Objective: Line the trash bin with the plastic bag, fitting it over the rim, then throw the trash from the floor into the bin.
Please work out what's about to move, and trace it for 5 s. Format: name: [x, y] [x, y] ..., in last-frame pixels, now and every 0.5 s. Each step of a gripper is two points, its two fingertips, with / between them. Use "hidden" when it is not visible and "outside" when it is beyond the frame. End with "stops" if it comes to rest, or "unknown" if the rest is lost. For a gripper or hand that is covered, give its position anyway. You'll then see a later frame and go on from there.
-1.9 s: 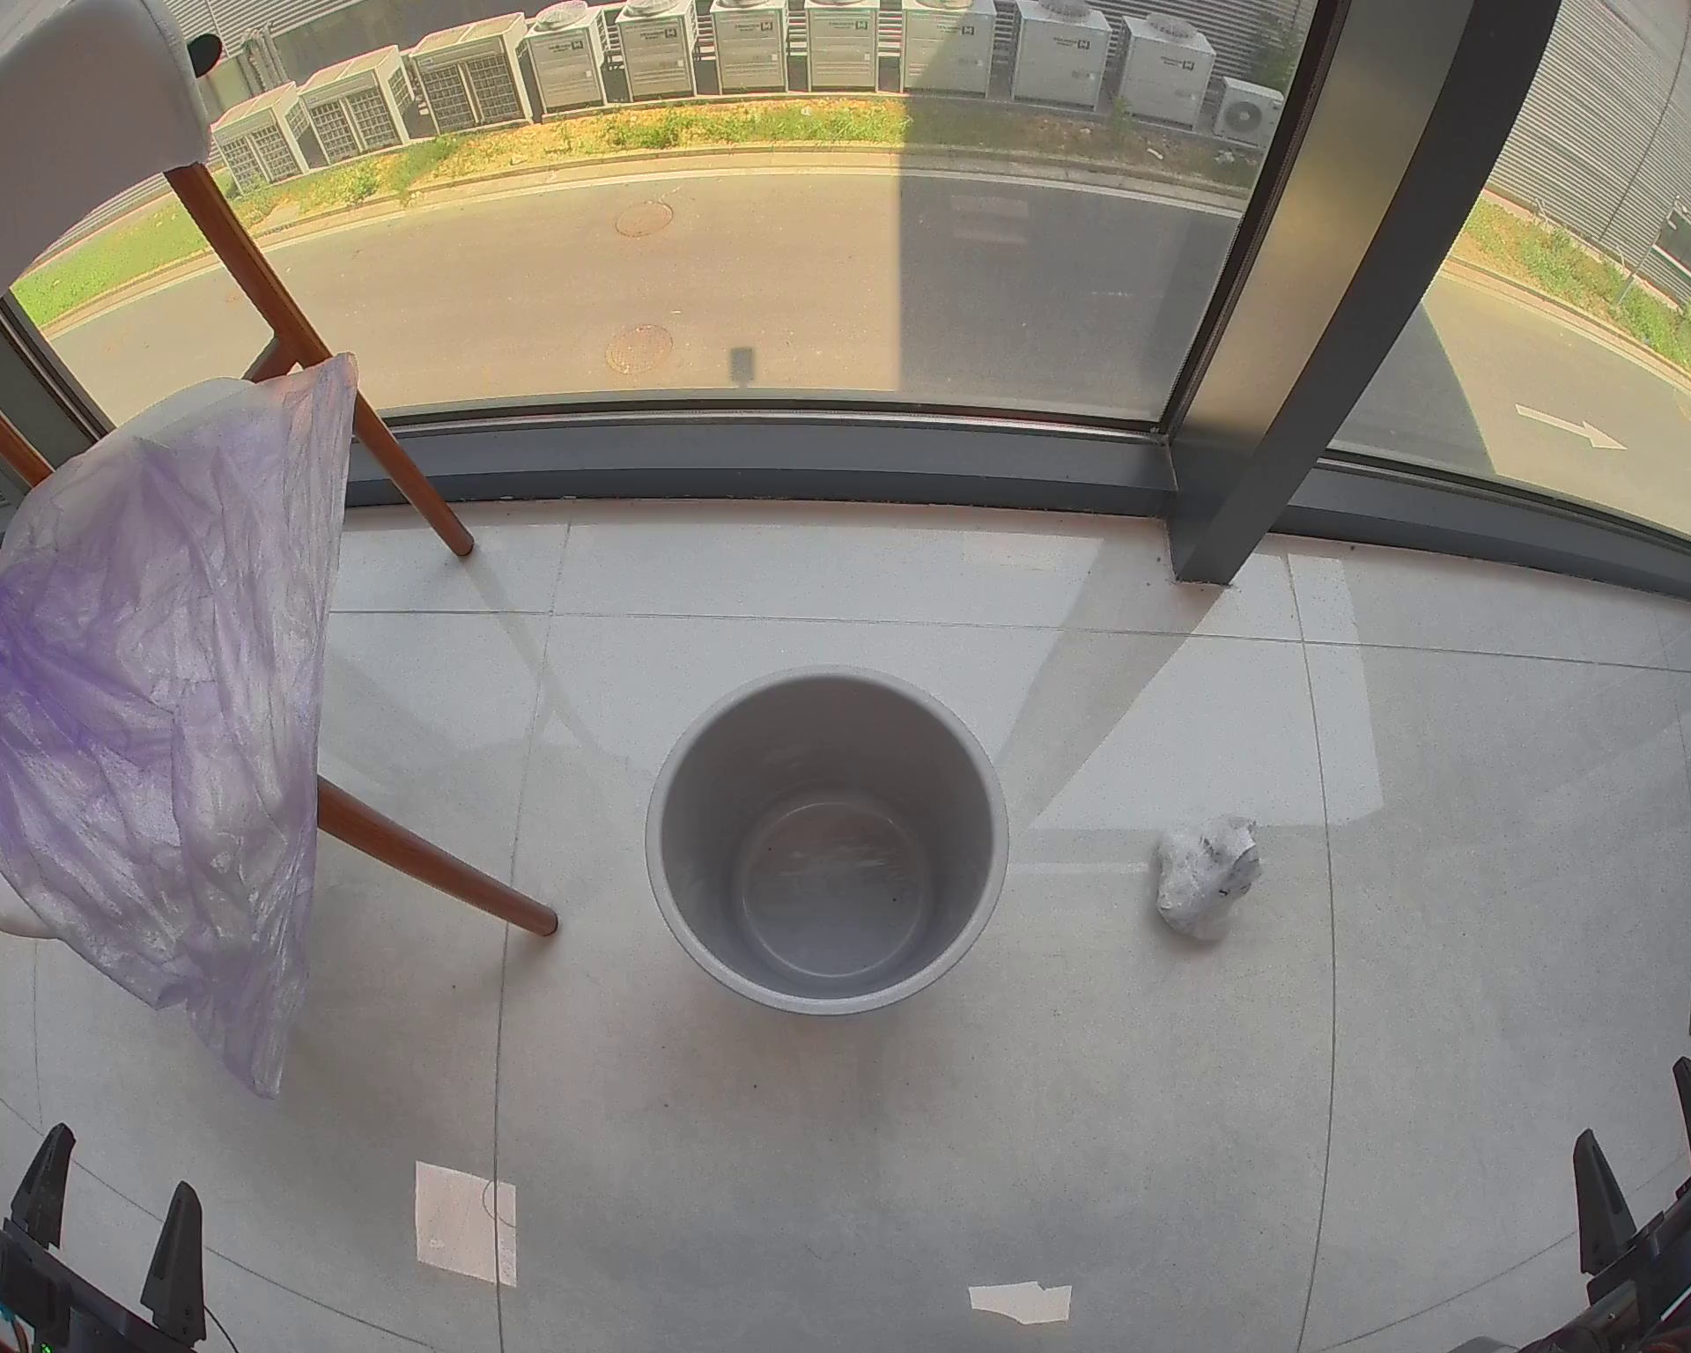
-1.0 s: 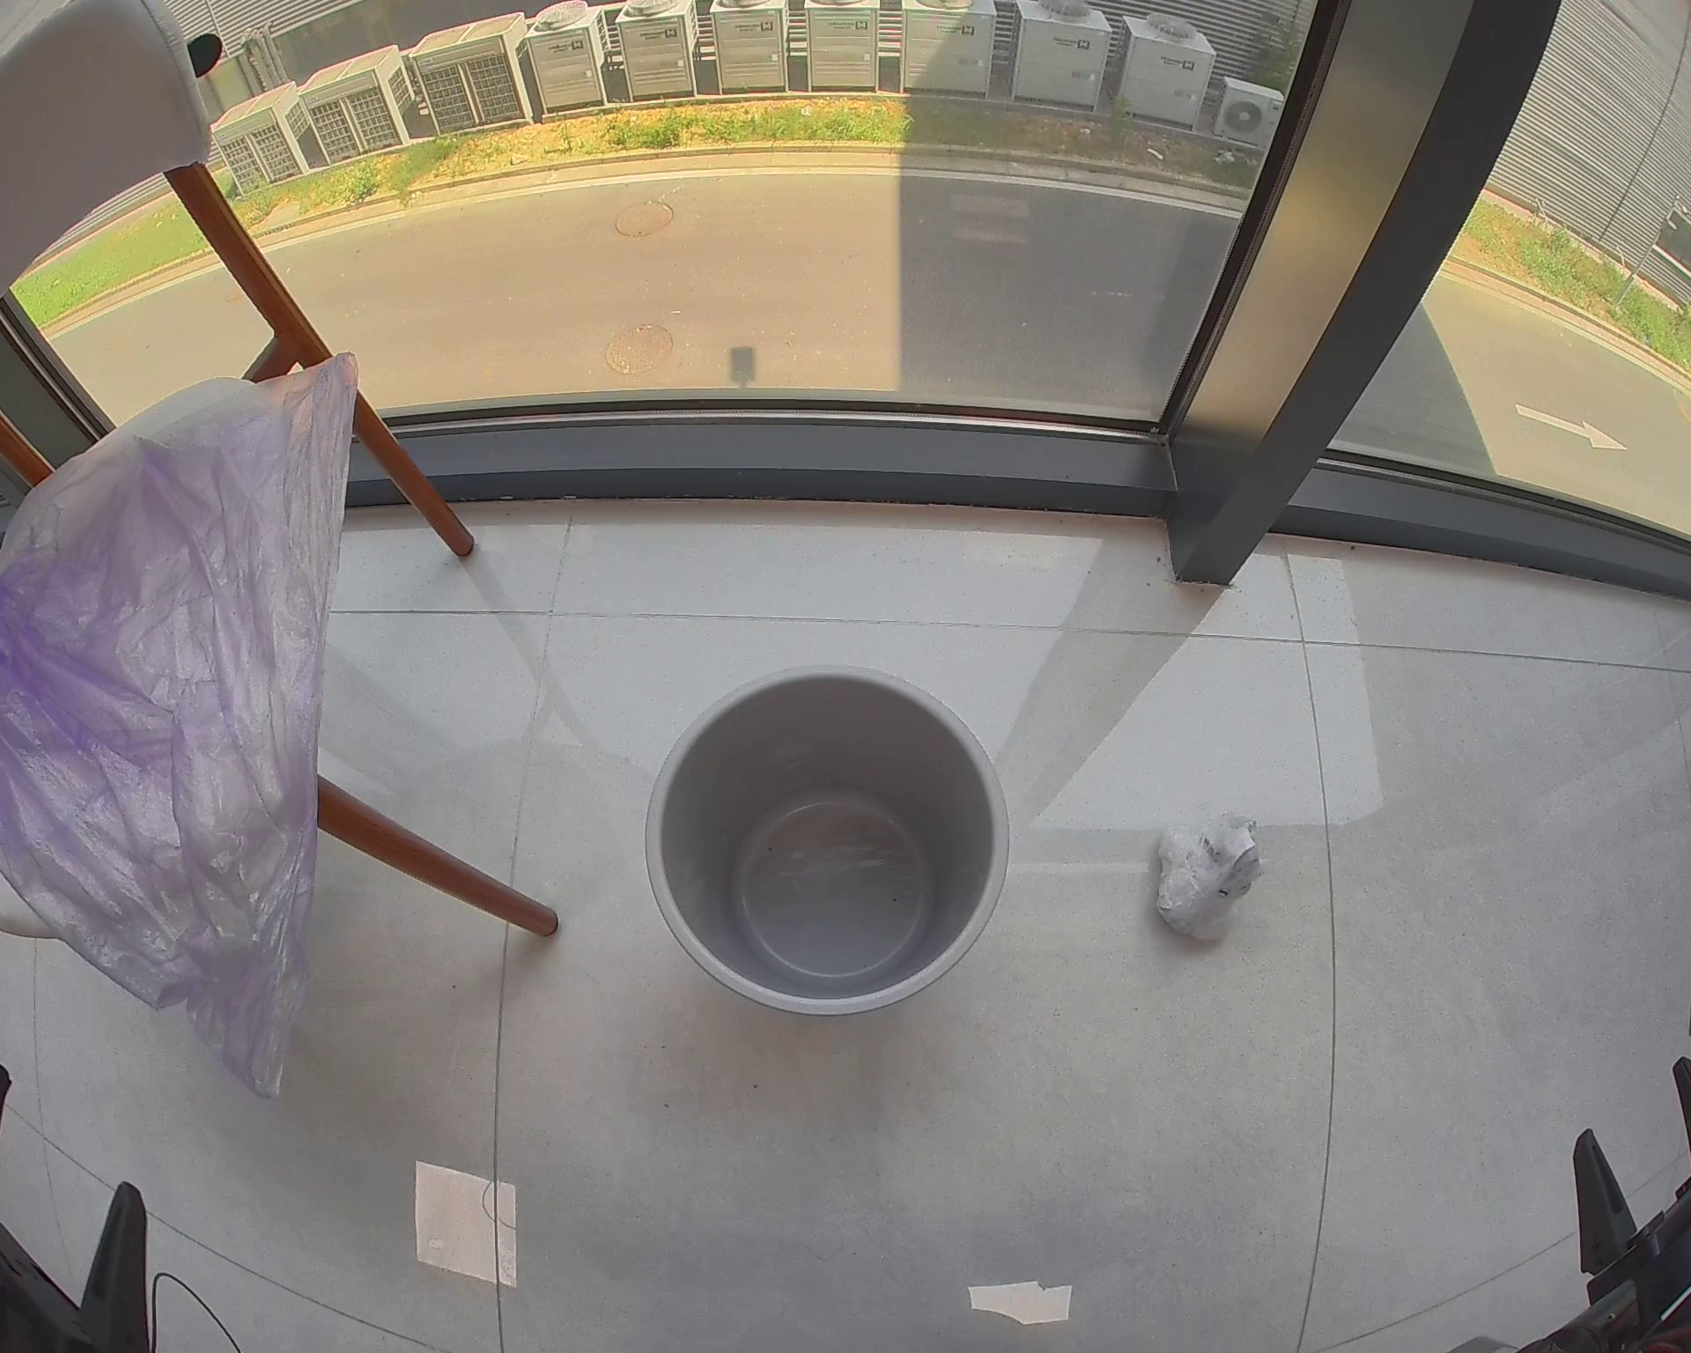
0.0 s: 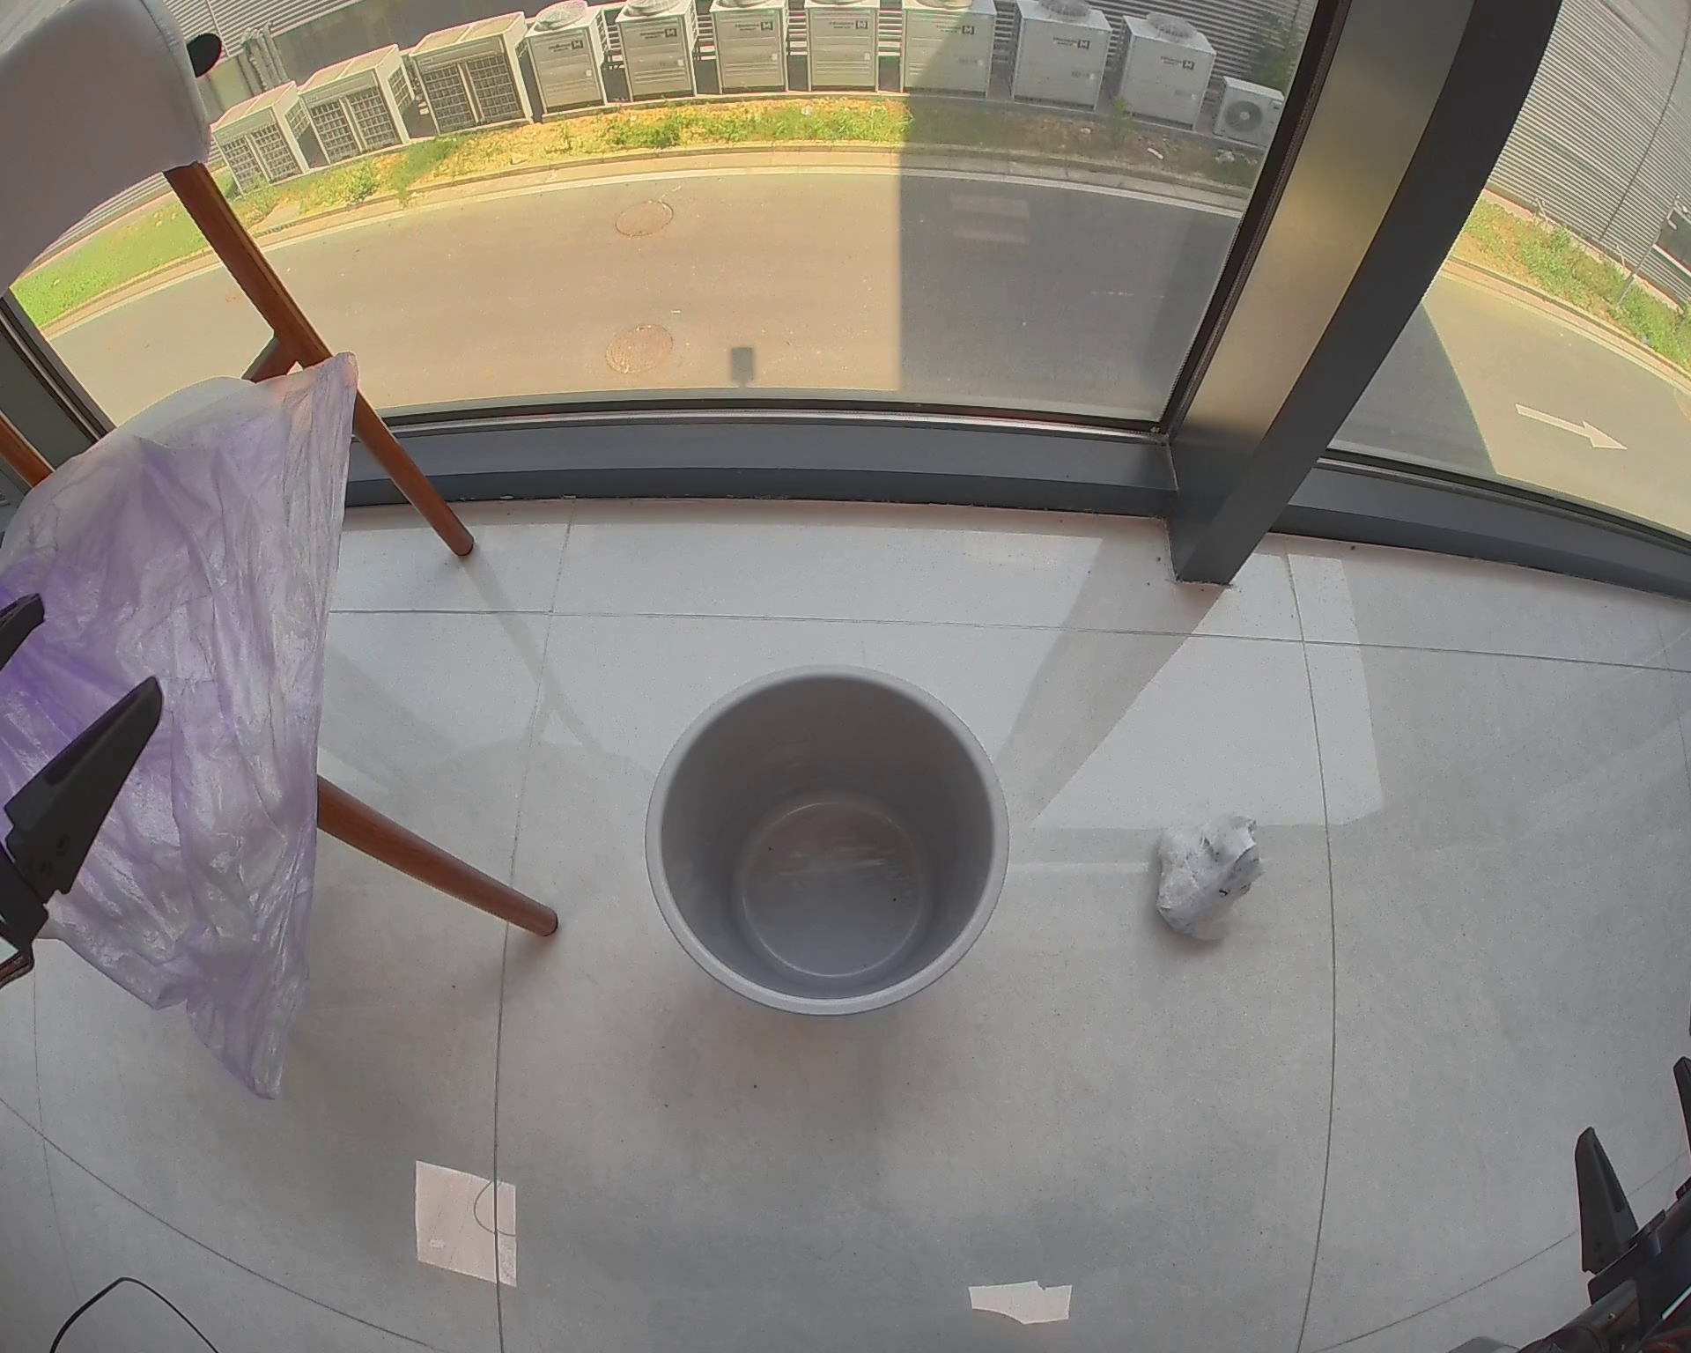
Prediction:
purple plastic bag: [164, 700] [164, 700] [164, 700] [164, 700] [176, 713] [193, 727] [195, 714] [190, 690] [208, 622] [270, 580] [378, 654]
robot's left gripper: [40, 610]/[150, 690] [201, 561]/[314, 670] [216, 555]/[360, 634] [226, 530]/[373, 590] [253, 576]/[397, 631] [324, 633]/[332, 636] [244, 616]/[251, 617] [119, 539]/[125, 538] [66, 346]/[70, 341] [162, 228]/[161, 223] [81, 215]/[68, 209]

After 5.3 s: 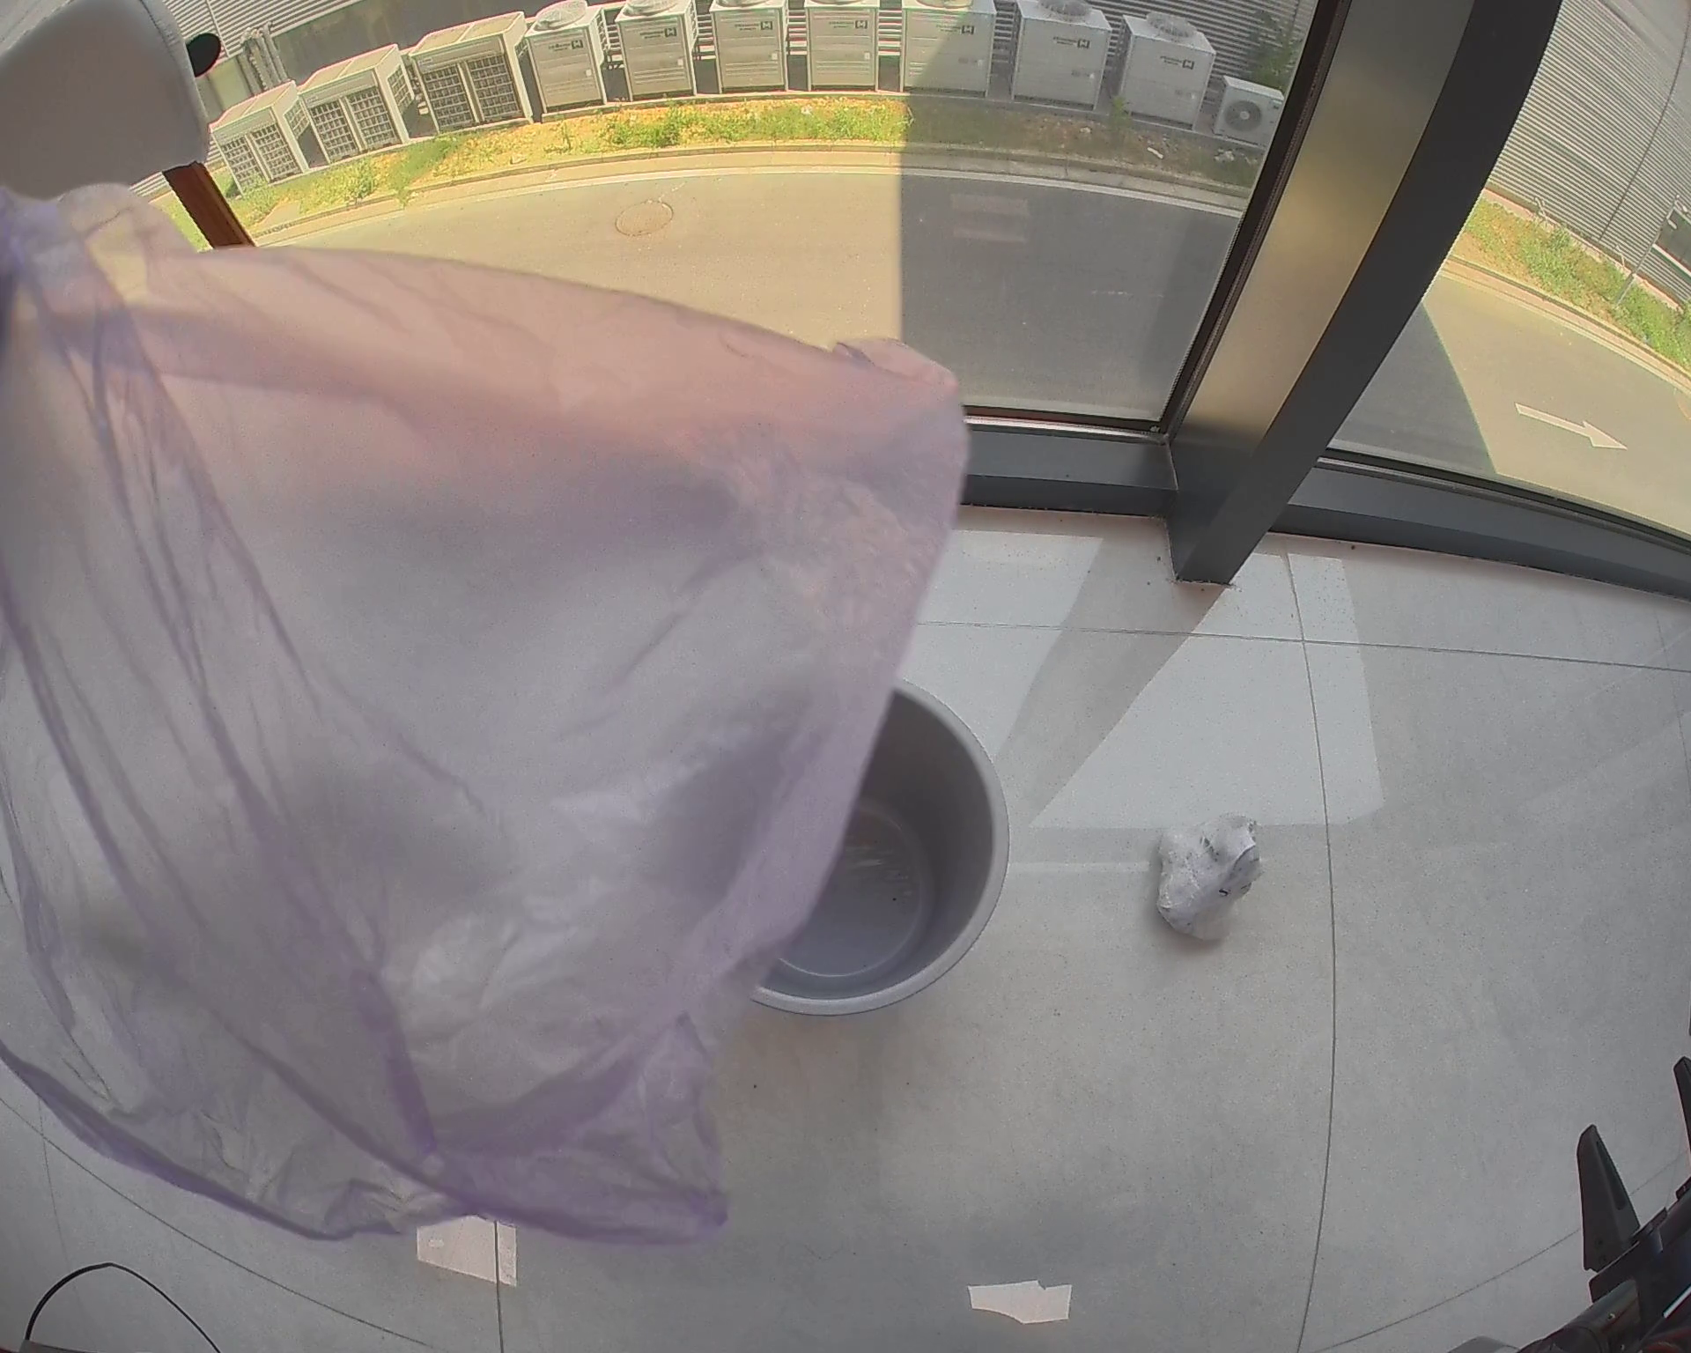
purple plastic bag: [449, 700] [495, 894] [532, 1017] [572, 975] [646, 895] [725, 862] [750, 908] [761, 925] [768, 931] [760, 939] [746, 947]
robot's left gripper: [10, 279]/outside [65, 511]/[47, 508] [274, 712]/[263, 711] [451, 729]/[444, 727] [595, 650]/[590, 646] [797, 665]/[797, 661] [771, 798]/[771, 795] [757, 741]/[758, 738] [749, 722]/[751, 719] [756, 763]/[759, 762] [763, 770]/[765, 769]
robot's right gripper: [1593, 1128]/[1680, 1069] [1593, 1128]/[1680, 1069] [1593, 1129]/[1680, 1069] [1593, 1128]/[1680, 1069] [1593, 1128]/[1680, 1069] [1592, 1129]/[1680, 1069] [1589, 1133]/[1681, 1067] outside [1501, 723]/[1534, 725] [1103, 778]/[1107, 777] [878, 819]/[883, 819]

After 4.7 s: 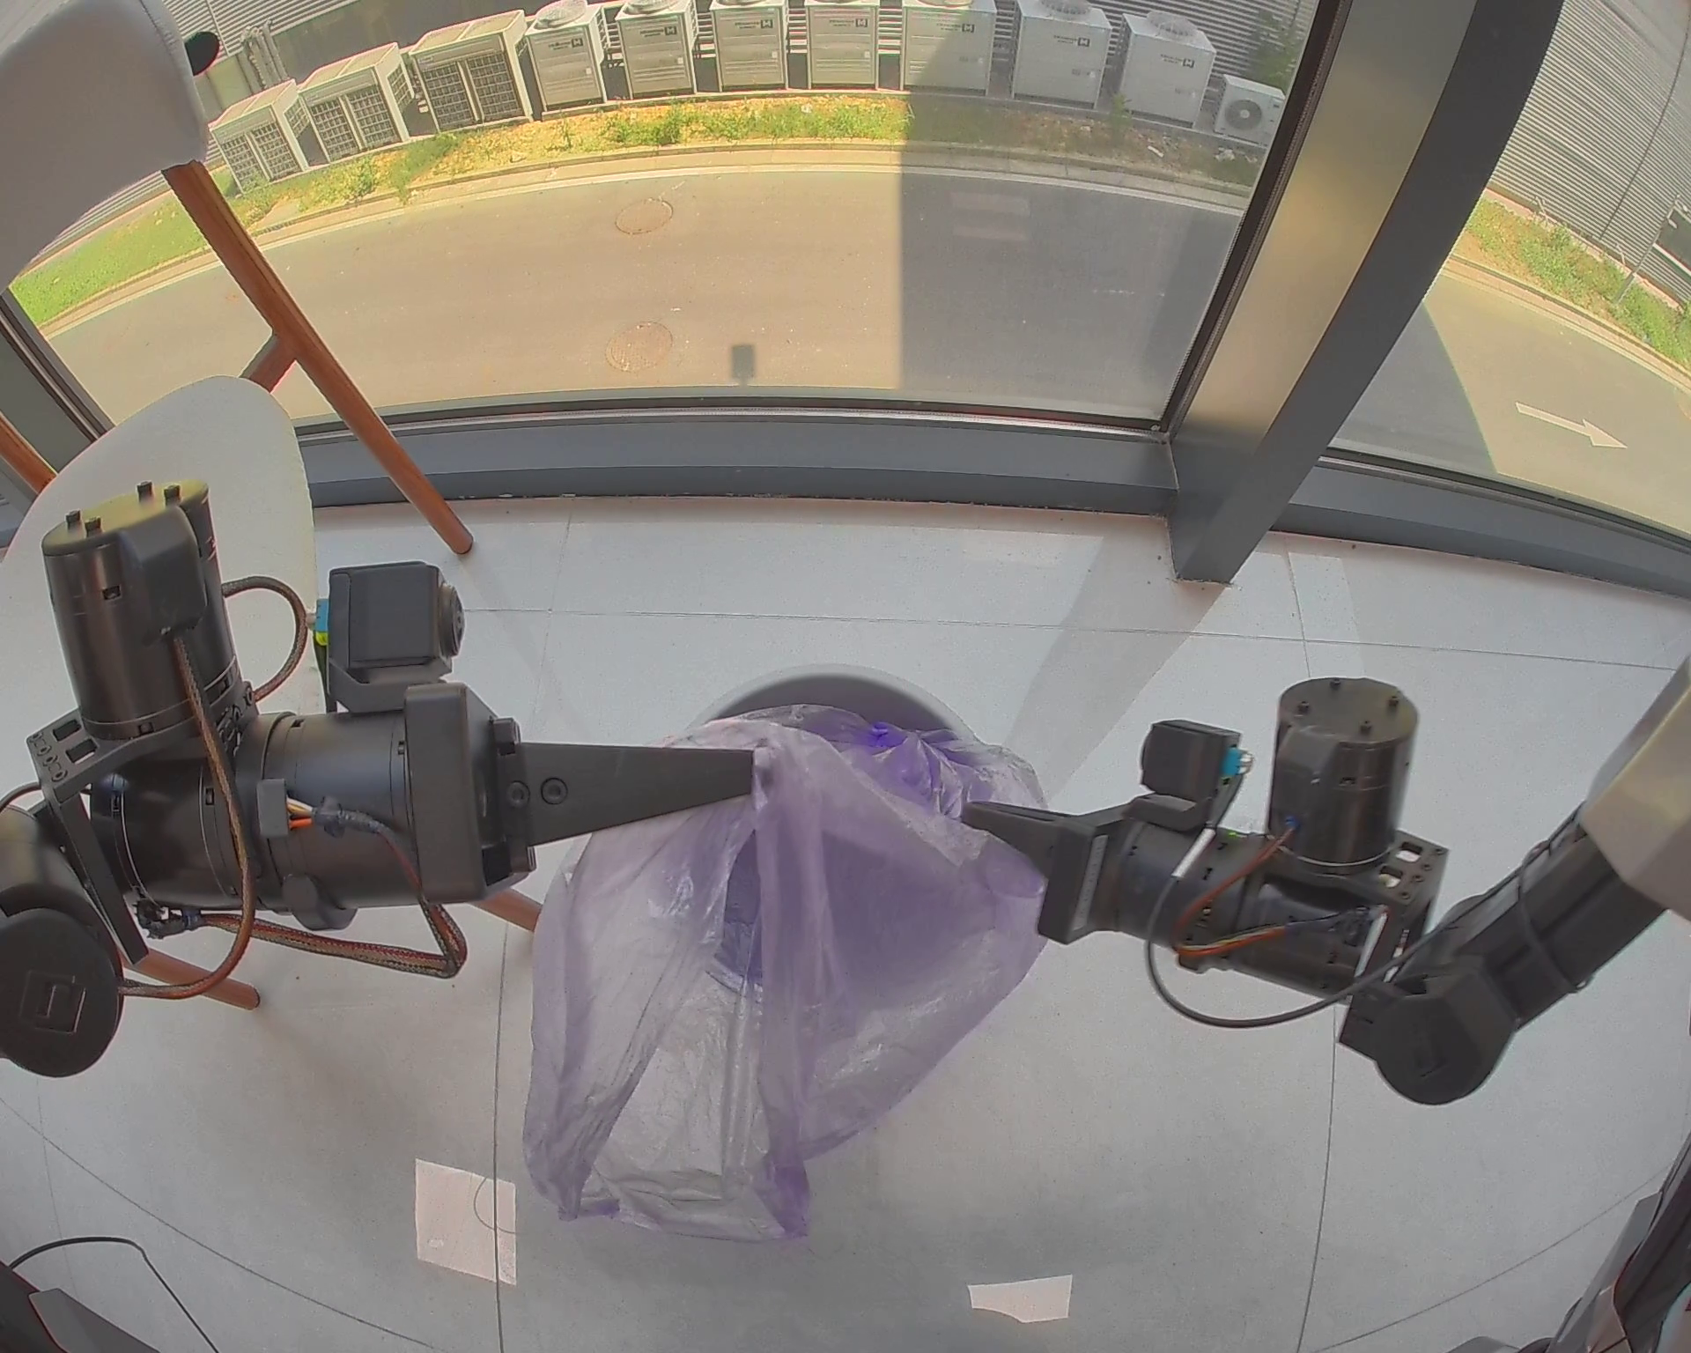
purple plastic bag: [756, 943] [740, 949] [733, 937] [735, 912] [750, 875] [757, 869] [770, 870] [804, 860] [830, 850] stops
robot's left gripper: [760, 770]/[763, 769] [763, 771]/[766, 770] [779, 728]/[782, 728] [847, 616]/[850, 615] [875, 513]/[878, 511] [914, 532]/[917, 529] [919, 544]/[923, 542] [903, 560]/[908, 558] [822, 535]/[913, 482] [716, 751]/[856, 792] [729, 765]/[866, 887]
robot's right gripper: [978, 809]/[983, 808] [855, 781]/[860, 781] [841, 822]/[846, 822] [928, 782]/[933, 782] [1053, 783]/[1090, 786] [883, 1008]/[1013, 913] [838, 960]/[972, 875] [1040, 802]/[1047, 800] [1043, 767]/[1049, 765] [1044, 782]/[1050, 780] [1043, 786]/[1049, 784]

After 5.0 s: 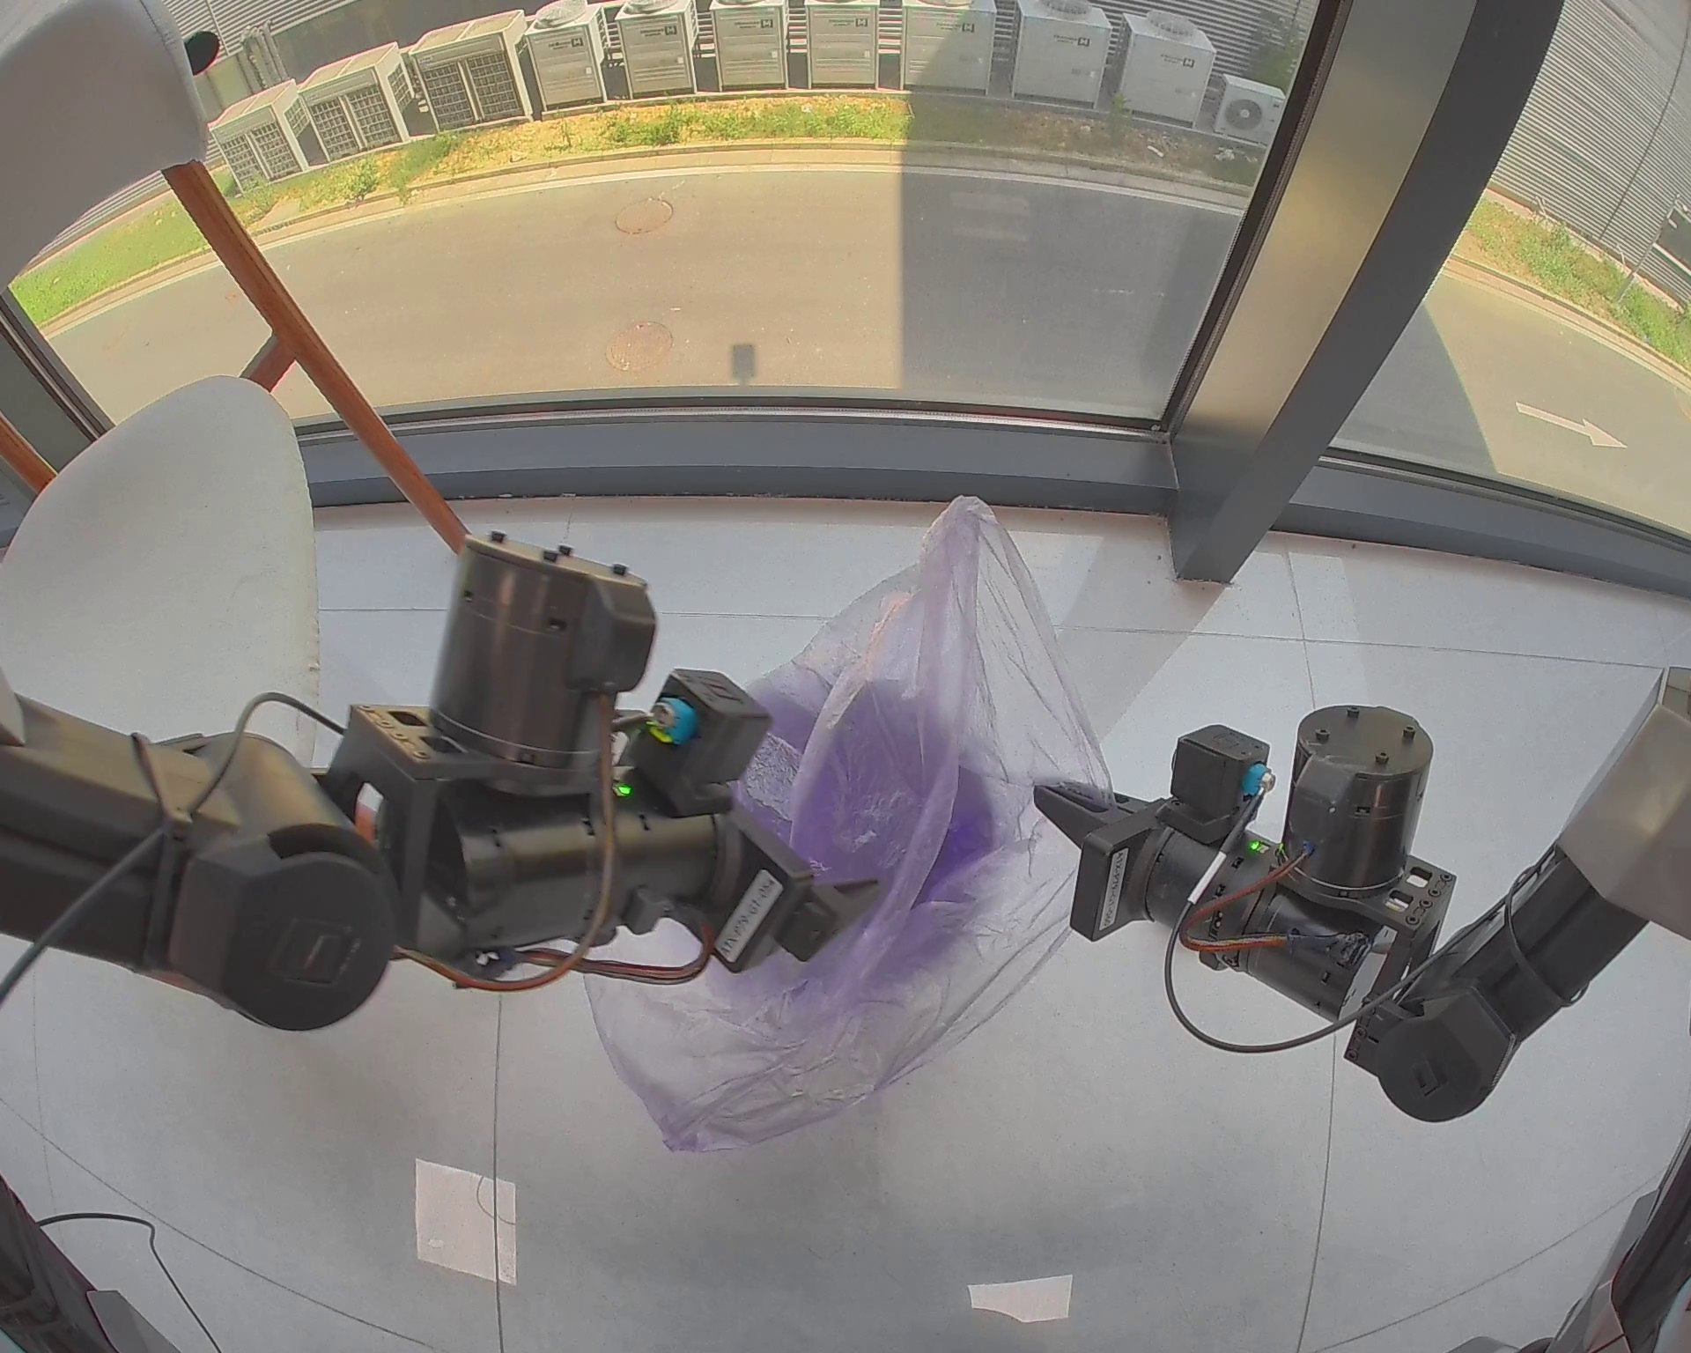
purple plastic bag: [835, 851] [835, 846] [845, 814] [894, 834] [942, 855] [961, 856] [914, 853] [859, 835] [861, 801] [856, 846] [862, 815]
robot's left gripper: [729, 765]/[866, 887] [818, 839]/[881, 895] [765, 753]/[771, 756] [763, 762]/[771, 762] [894, 803]/[903, 799] [935, 820]/[942, 816] [786, 816]/[792, 811] [667, 742]/[671, 736] [673, 646]/[676, 639] [675, 794]/[681, 791] [664, 756]/[671, 754]
robot's right gripper: [1043, 786]/[1049, 784] [1041, 773]/[1047, 771] [1055, 745]/[1061, 744] [1106, 767]/[1111, 766] [1167, 788]/[1171, 787] [1185, 787]/[1190, 785] [1163, 789]/[1167, 788] [1070, 786]/[1075, 785] [1069, 785]/[1074, 784] [1076, 763]/[1080, 762] [1064, 772]/[1069, 772]

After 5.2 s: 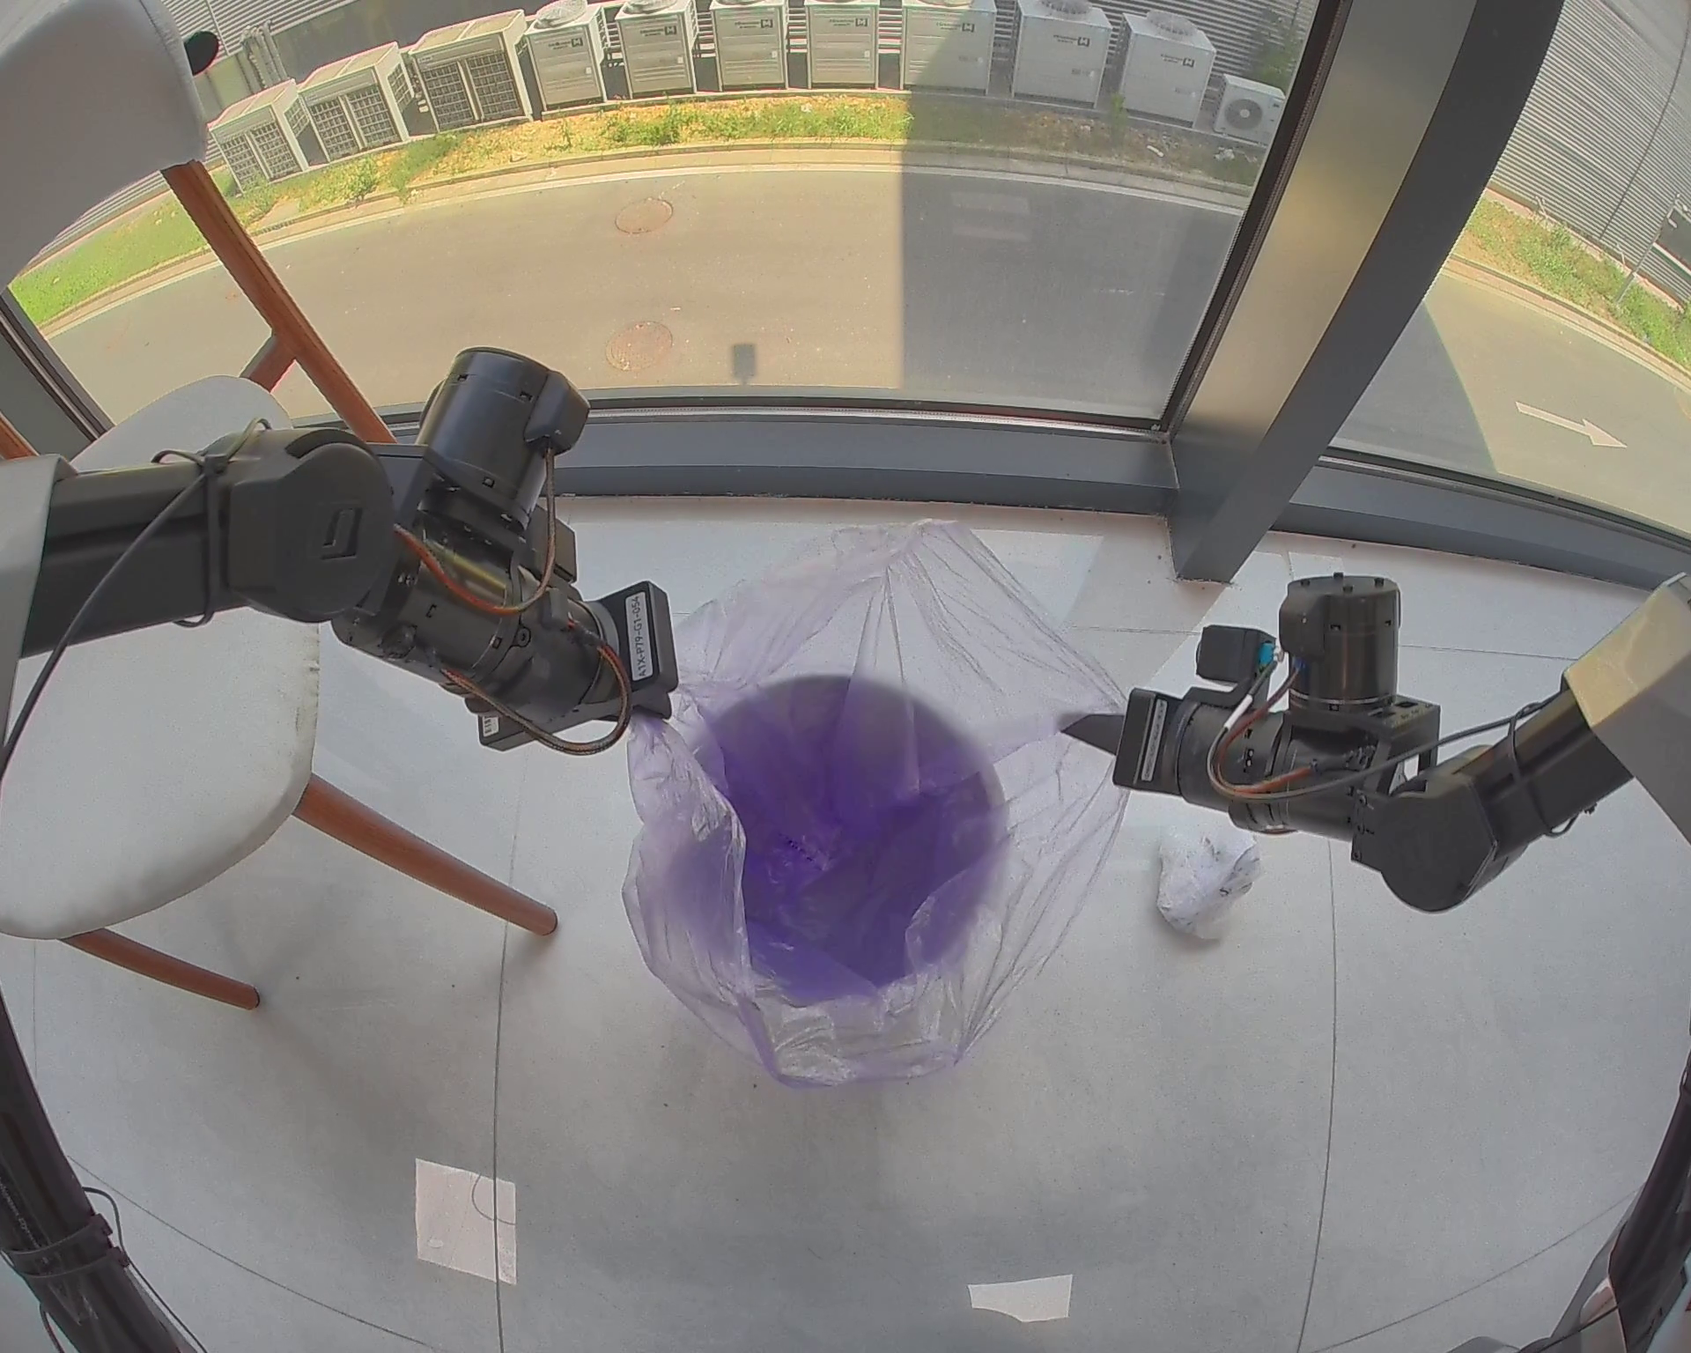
purple plastic bag: [864, 803] [864, 756] [856, 807] [878, 845] [886, 879] [874, 907] [861, 935] [881, 915] [901, 894] [896, 867] [876, 835]
robot's left gripper: [659, 718]/[666, 716] [650, 688]/[656, 685] [640, 823]/[646, 820] [661, 870]/[667, 866] [596, 975]/[603, 973] [587, 1005]/[595, 1003] [532, 1092]/[541, 1093] [543, 1119]/[551, 1121] [653, 898]/[661, 898] [681, 705]/[688, 704] [515, 726]/[522, 726]
robot's right gripper: [1064, 723]/[1068, 724] [1086, 666]/[1090, 667] [1078, 653]/[1082, 655] [1094, 589]/[1098, 591] [1052, 659]/[1056, 661] [1041, 685]/[1045, 687] [1058, 703]/[1062, 704] [1061, 698]/[1066, 700] [1064, 698]/[1068, 699] [1066, 698]/[1070, 699] [1103, 684]/[1107, 685]

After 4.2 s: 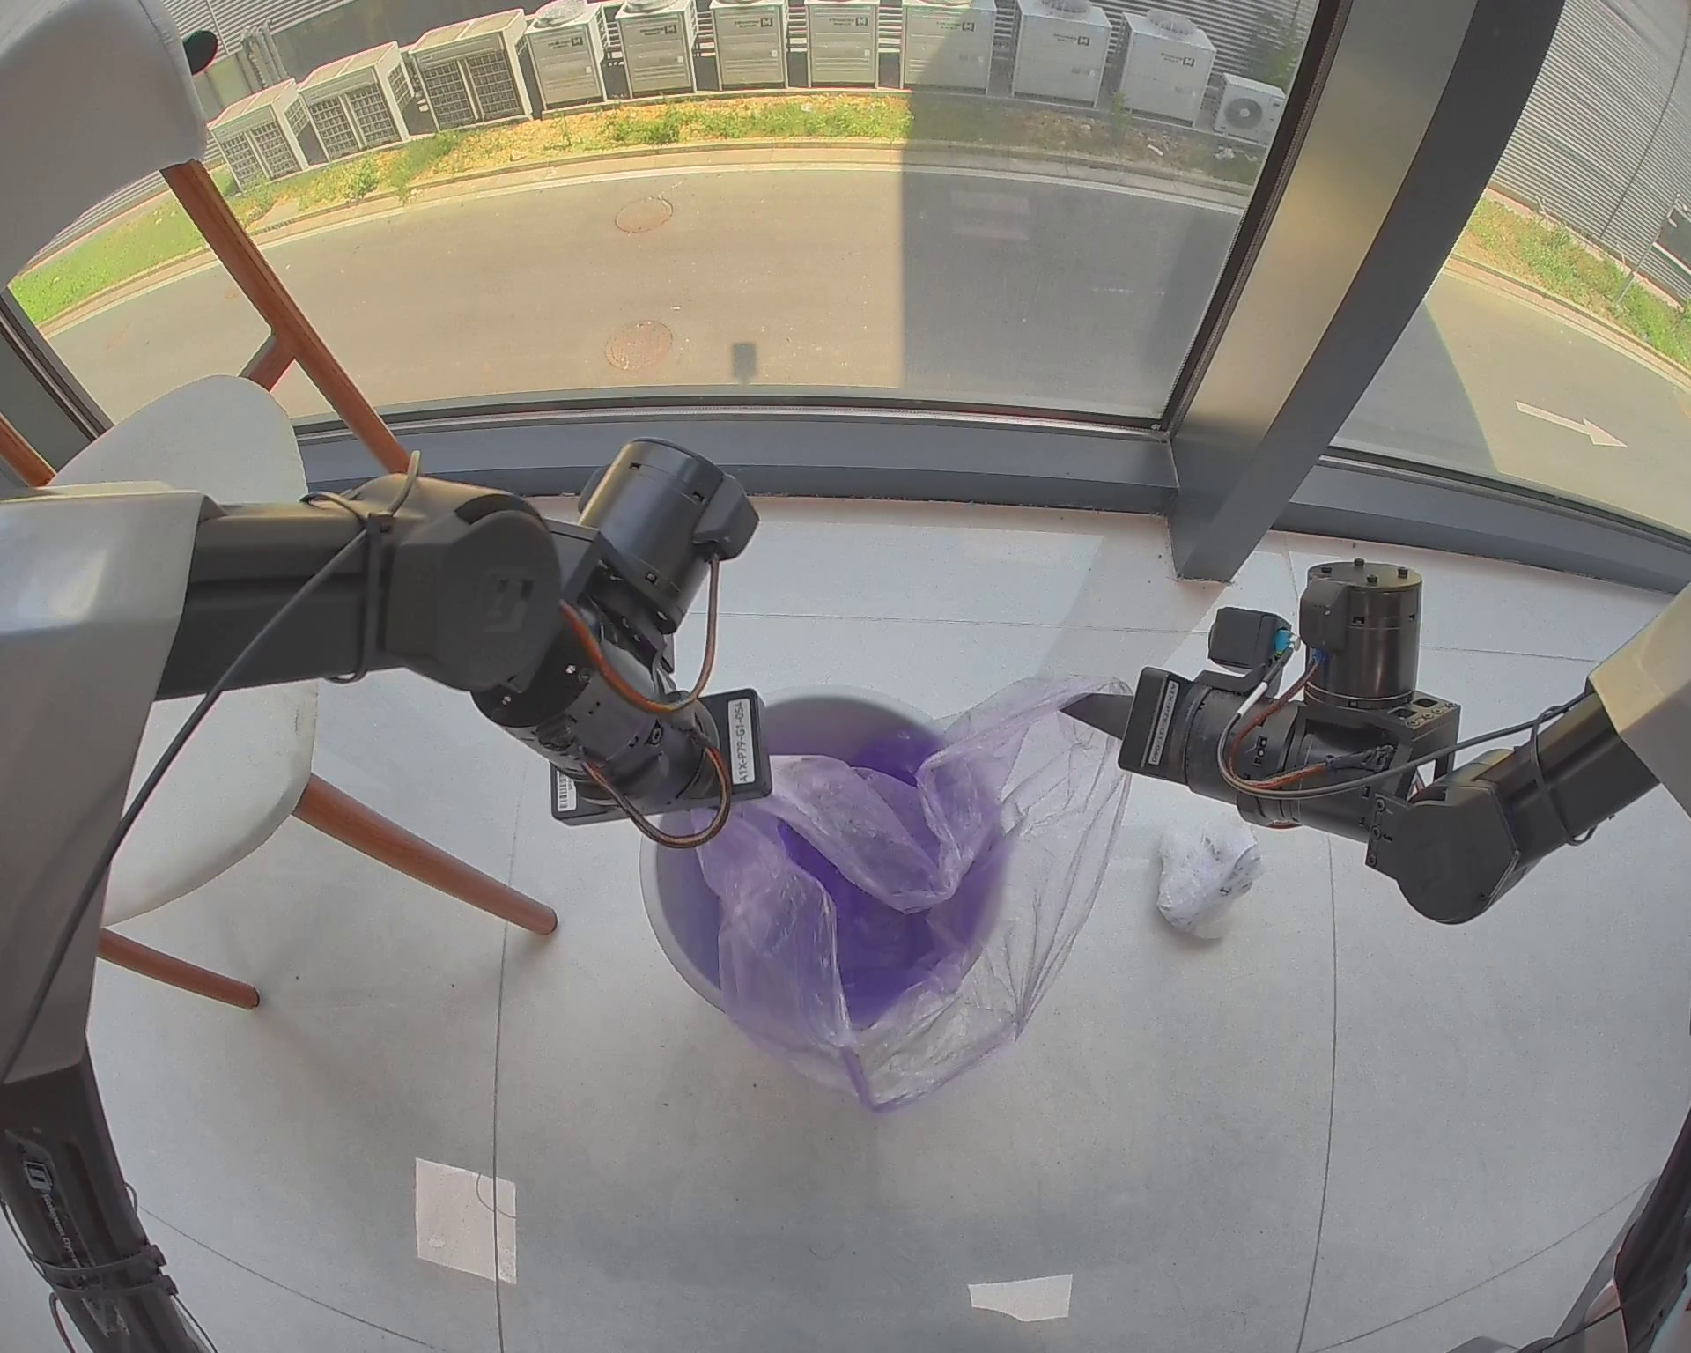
purple plastic bag: [909, 885] [888, 854] [867, 823] [850, 803] [849, 828] [844, 847] [837, 856] [839, 860] [848, 864] [852, 879] [851, 905]
robot's left gripper: [705, 813]/[713, 812] [592, 728]/[599, 728] [515, 691]/[522, 691] [586, 687]/[593, 687] [592, 672]/[599, 671] [515, 687]/[650, 672] [445, 734]/[589, 730] [530, 864]/[677, 888] [630, 876]/[773, 900] [665, 918]/[673, 920] [598, 985]/[605, 986]
robot's right gripper: [1064, 698]/[1069, 699] [1072, 698]/[1076, 700] [1107, 654]/[1111, 656] [1064, 667]/[1152, 697] [1097, 821]/[1186, 851] [1038, 865]/[1131, 900] [998, 858]/[1094, 893] [962, 821]/[1048, 854] [1002, 834]/[1006, 836] [1019, 854]/[1024, 856] [1045, 925]/[1049, 926]

